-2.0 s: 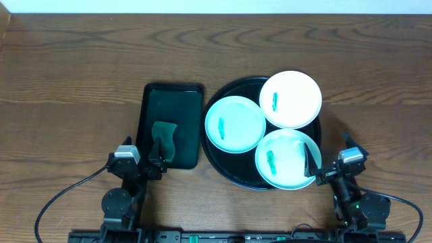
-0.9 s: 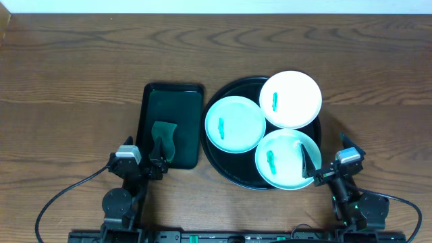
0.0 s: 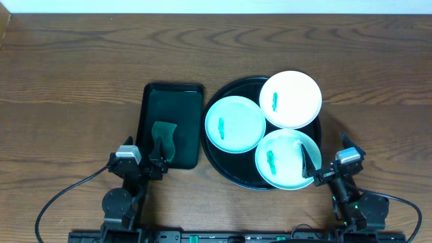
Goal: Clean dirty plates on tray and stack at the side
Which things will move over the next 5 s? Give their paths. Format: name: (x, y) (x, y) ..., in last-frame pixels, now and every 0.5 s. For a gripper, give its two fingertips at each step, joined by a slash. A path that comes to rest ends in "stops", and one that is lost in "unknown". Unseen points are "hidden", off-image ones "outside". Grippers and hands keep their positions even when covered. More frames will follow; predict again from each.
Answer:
robot's right gripper: (303, 145)/(338, 134) (303, 145)/(338, 134) (303, 145)/(339, 134) (303, 145)/(339, 134) (303, 145)/(338, 135) (306, 148)/(342, 139) (319, 128)/(359, 119) (311, 97)/(346, 95) (296, 105)/(298, 105) (272, 113)/(284, 112) (269, 118)/(284, 116)

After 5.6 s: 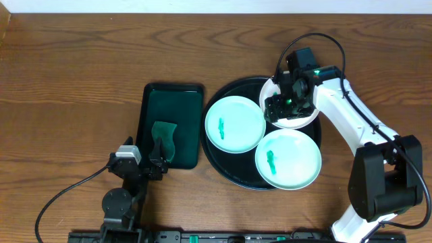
robot's right gripper: (266, 117)/(287, 114) (269, 115)/(280, 114) (265, 122)/(271, 122) (265, 124)/(270, 124) (261, 123)/(266, 124) stops

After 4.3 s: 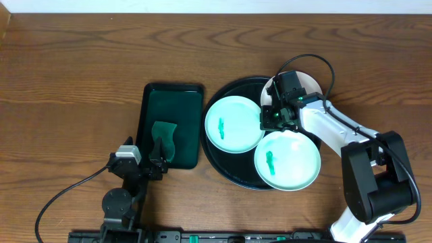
green sponge: (163, 142) (163, 142) (163, 142) (163, 142) (163, 142) (163, 142) (163, 142) (163, 142) (163, 142) (160, 132) (155, 116)
robot's left gripper: (132, 138)/(158, 138) (132, 138)/(158, 138) (130, 130)/(156, 130) (130, 111)/(159, 108) (145, 104)/(169, 102) (157, 115)/(170, 113) (157, 132)/(168, 130) (159, 142)/(170, 140) (161, 143)/(170, 141) (162, 130)/(163, 130) (154, 113)/(156, 113)

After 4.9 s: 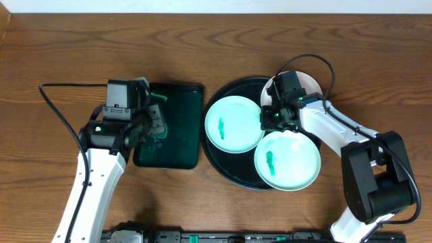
green sponge: (155, 116) (157, 117) (158, 109) (176, 102) (214, 112) (222, 119) (223, 122) (224, 125) (228, 127) (230, 124) (227, 117)
robot's left gripper: (154, 113)/(156, 113) (156, 114)/(157, 114) (156, 109)/(158, 109) (173, 98)/(175, 98) (221, 107)/(222, 107) (222, 118)/(223, 118) (221, 122)/(223, 122) (223, 123)/(225, 123) (229, 125)/(230, 125) (240, 127)/(242, 127) (225, 112)/(226, 112)

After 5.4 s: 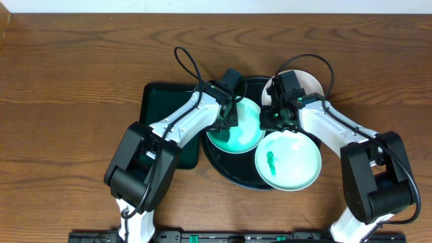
green sponge: (223, 126) (226, 128) (228, 130) (231, 132) (234, 133) (232, 125) (228, 124) (228, 128) (236, 128) (234, 123) (224, 118)
robot's left gripper: (223, 124)/(225, 124) (229, 129)/(231, 129) (230, 130)/(232, 130) (232, 131)/(234, 131) (238, 129)/(239, 129) (227, 120)/(228, 120) (224, 119)/(226, 119) (224, 126)/(227, 126) (245, 133)/(246, 133) (236, 117)/(237, 117) (222, 119)/(224, 119)

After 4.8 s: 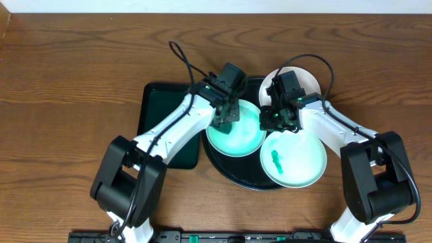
green sponge: (225, 117) (223, 121) (230, 124) (226, 124) (221, 127) (227, 129) (236, 126) (227, 128) (230, 131) (231, 130) (229, 126)
robot's left gripper: (224, 113)/(225, 113) (224, 121)/(225, 121) (237, 126)/(238, 126) (227, 119)/(229, 119) (222, 127)/(223, 127) (231, 131)/(232, 131) (234, 121)/(236, 121) (223, 124)/(224, 125) (226, 130)/(228, 130) (252, 134)/(253, 133) (233, 122)/(234, 122)

